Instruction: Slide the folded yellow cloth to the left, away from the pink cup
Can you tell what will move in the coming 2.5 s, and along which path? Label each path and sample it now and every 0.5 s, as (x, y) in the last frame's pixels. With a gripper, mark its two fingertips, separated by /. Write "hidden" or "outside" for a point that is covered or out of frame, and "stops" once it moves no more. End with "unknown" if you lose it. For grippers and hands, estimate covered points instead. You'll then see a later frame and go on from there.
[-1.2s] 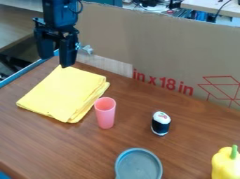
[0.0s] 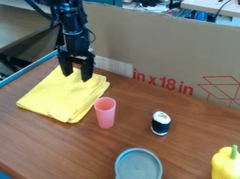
folded yellow cloth: (64, 94) (64, 94) (50, 106) (32, 121) (22, 129) (24, 128)
black robot gripper: (68, 75)/(86, 81) (63, 85)/(80, 91) (47, 96)/(65, 104) (29, 107)/(46, 116) (21, 108)/(38, 118) (28, 93)/(45, 102)

